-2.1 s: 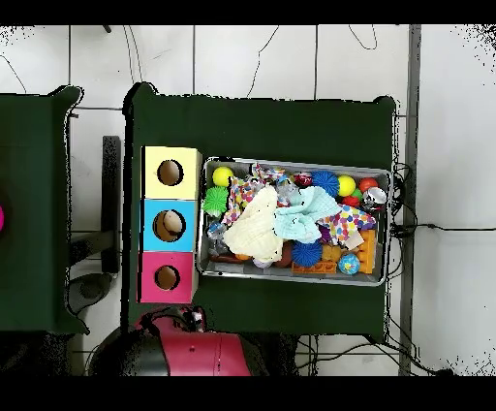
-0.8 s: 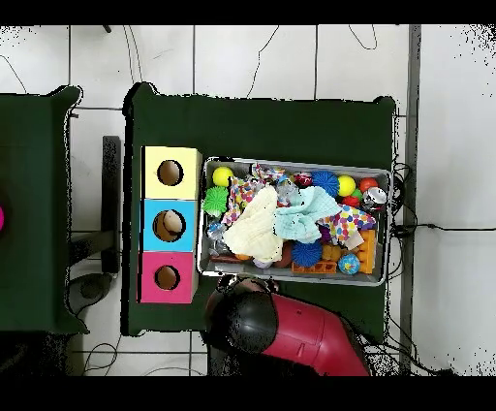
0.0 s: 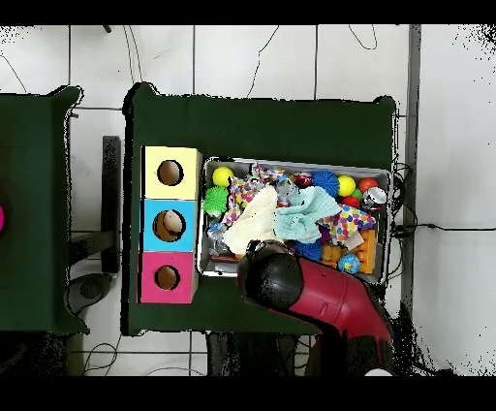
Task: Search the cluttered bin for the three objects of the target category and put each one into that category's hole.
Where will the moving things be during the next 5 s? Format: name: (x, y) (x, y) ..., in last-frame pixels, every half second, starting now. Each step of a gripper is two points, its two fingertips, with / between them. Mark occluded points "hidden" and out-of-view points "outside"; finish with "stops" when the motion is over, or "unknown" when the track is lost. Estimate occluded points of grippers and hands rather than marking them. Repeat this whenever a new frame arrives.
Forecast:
gripper: (275, 248)/(275, 248) (288, 244)/(288, 244) (306, 223)/(306, 223) (307, 205)/(307, 205) (295, 206)/(295, 206) (267, 212)/(267, 212) (258, 213)/(258, 213) (255, 213)/(255, 213) (255, 213)/(255, 213) (253, 213)/(253, 213) (251, 213)/(251, 213)

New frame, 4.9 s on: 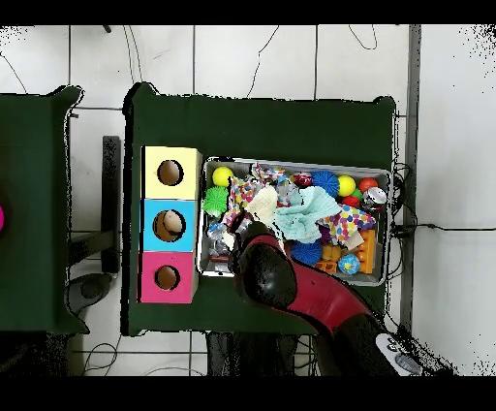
gripper: (248, 212)/(253, 214) (242, 210)/(256, 217) (237, 210)/(252, 216) (241, 201)/(255, 208) (239, 196)/(254, 203) (247, 195)/(261, 202) (243, 202)/(256, 209) (244, 203)/(256, 210) (245, 199)/(257, 206) (248, 195)/(261, 201) (249, 187)/(262, 194)

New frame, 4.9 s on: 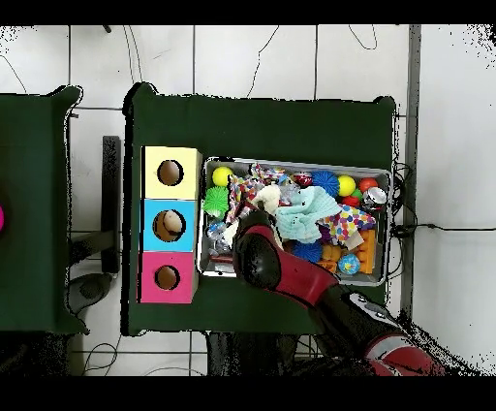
gripper: (248, 195)/(261, 201) (249, 187)/(262, 194) (248, 177)/(261, 183) (236, 177)/(249, 184) (220, 201)/(233, 208) (206, 213)/(220, 220) (203, 226)/(217, 232) (210, 238)/(224, 244) (222, 237)/(236, 243) (238, 224)/(252, 230) (256, 194)/(270, 202)

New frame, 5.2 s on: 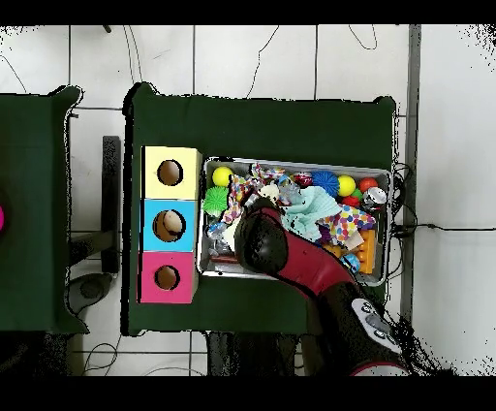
gripper: (258, 188)/(271, 197) (244, 187)/(256, 195) (231, 188)/(243, 196) (218, 206)/(231, 213) (211, 217)/(220, 222) (215, 223)/(215, 223) (219, 227)/(219, 227) (223, 230)/(223, 230) (225, 233)/(225, 233) (221, 226)/(221, 226) (214, 219)/(214, 219)

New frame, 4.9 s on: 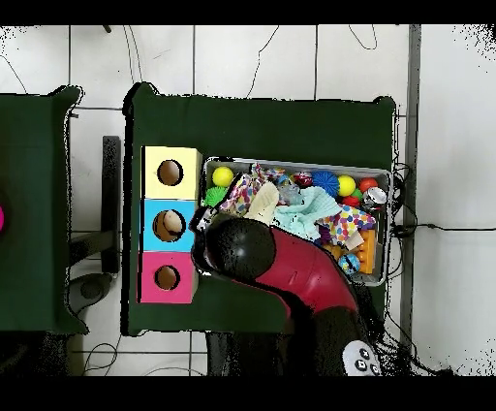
polka-dot cloth: (236, 198) (226, 194) (210, 187) (198, 181) (183, 173) (172, 168) (170, 163) (171, 158) (160, 154) (150, 150) (151, 154)
cream knitted cloth: (259, 222) (256, 220) (249, 219) (249, 220) (249, 220) (249, 220) (249, 220) hidden hidden hidden hidden
gripper: (215, 219)/(215, 219) (199, 216)/(199, 216) (183, 207)/(183, 207) (182, 198)/(182, 198) (170, 197)/(170, 197) (154, 192)/(154, 192) (150, 183)/(150, 183) (148, 177)/(148, 177) (132, 174)/(132, 174) (118, 170)/(118, 170) (121, 173)/(121, 173)

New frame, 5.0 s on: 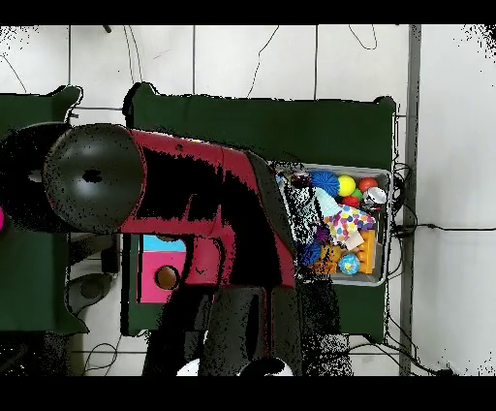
polka-dot cloth: (151, 154) (161, 158) (159, 154) (155, 149) (158, 153) (159, 157) (159, 158) (160, 160) (164, 164) (170, 165) (184, 172)
gripper: (121, 173)/(121, 173) (132, 177)/(132, 177) (138, 177)/(138, 177) (151, 175)/(151, 175) (167, 182)/(167, 182) (174, 192)/(174, 192) (179, 189)/(179, 189) (185, 188)/(185, 188) (193, 197)/(193, 197) (202, 192)/(202, 192) (214, 197)/(214, 197)

